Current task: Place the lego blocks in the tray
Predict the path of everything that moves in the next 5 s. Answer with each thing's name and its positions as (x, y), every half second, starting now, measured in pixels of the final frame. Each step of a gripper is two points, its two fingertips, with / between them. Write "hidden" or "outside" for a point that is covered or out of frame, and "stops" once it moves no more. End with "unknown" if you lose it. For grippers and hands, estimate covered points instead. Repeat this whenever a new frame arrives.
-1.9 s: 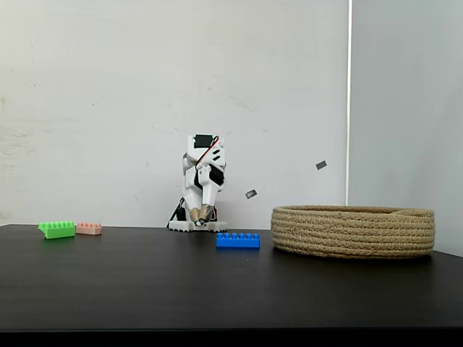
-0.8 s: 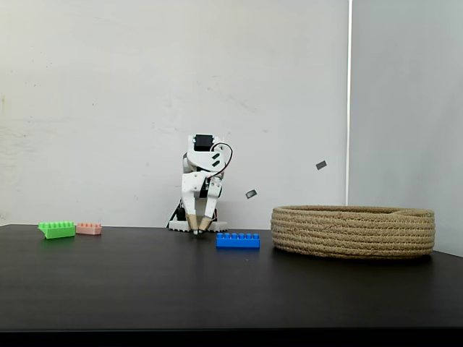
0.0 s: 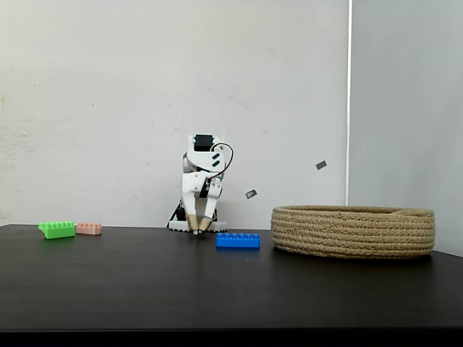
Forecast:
blue lego block: (238, 241) (238, 241) (238, 241) (238, 241) (238, 241) (238, 241) (238, 241) (236, 240) (233, 238) (264, 191) (321, 184)
gripper: (202, 248)/(202, 248) (200, 248)/(200, 248) (199, 237)/(199, 236) (219, 209)/(202, 197) (213, 232)/(183, 229) (223, 235)/(183, 233) (229, 247)/(190, 245) (236, 259)/(202, 257) (239, 260)/(228, 260) (248, 196)/(238, 194) (343, 176)/(339, 170)

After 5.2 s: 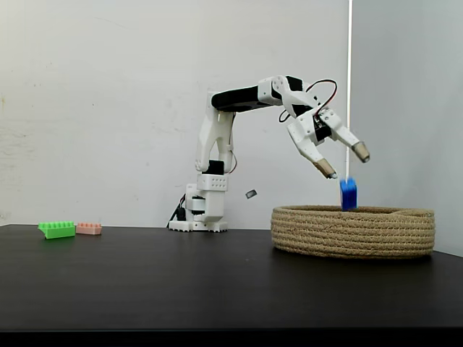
pink lego block: (88, 228) (88, 228) (88, 228) (88, 228) (88, 228) (88, 228) (88, 228) (88, 228) (89, 225) (89, 222) (88, 171)
gripper: (349, 184)/(339, 168) (287, 173)/(245, 152) (123, 186)/(71, 175) (95, 211)/(51, 206) (109, 230)/(71, 229) (97, 230)/(61, 227) (89, 234)/(53, 231) (92, 242)/(60, 240) (90, 250)/(62, 249) (87, 251)/(78, 250) (95, 181)/(83, 178)

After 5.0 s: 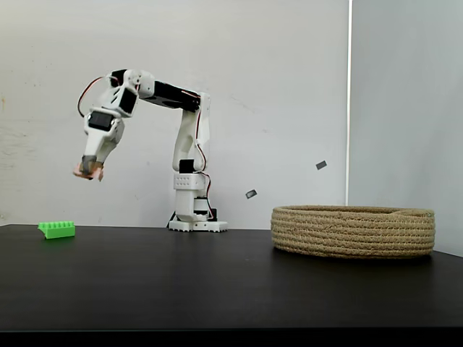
pink lego block: (88, 171) (216, 148) (306, 148) hidden hidden hidden hidden hidden hidden hidden hidden
green lego block: (57, 230) (57, 230) (57, 230) (57, 230) (57, 230) (57, 230) (57, 230) (57, 230) (57, 230) (45, 228) (95, 207)
gripper: (95, 181)/(83, 178) (245, 135)/(235, 129) (334, 182)/(329, 174) (297, 186)/(269, 165) (126, 207)/(86, 189) (84, 210)/(53, 192) (58, 225)/(22, 211) (59, 240)/(24, 232) (48, 249)/(13, 242) (38, 255)/(29, 253) (71, 212)/(61, 207)

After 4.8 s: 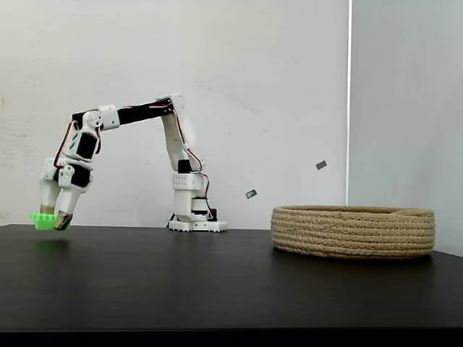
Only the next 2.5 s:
green lego block: (50, 221) (163, 186) (245, 184) (308, 204) (359, 220) (359, 220)
gripper: (46, 245)/(37, 242) (152, 181)/(143, 175) (282, 186)/(277, 182) (311, 180)/(295, 157) (237, 206)/(237, 206) (200, 239)/(200, 239)

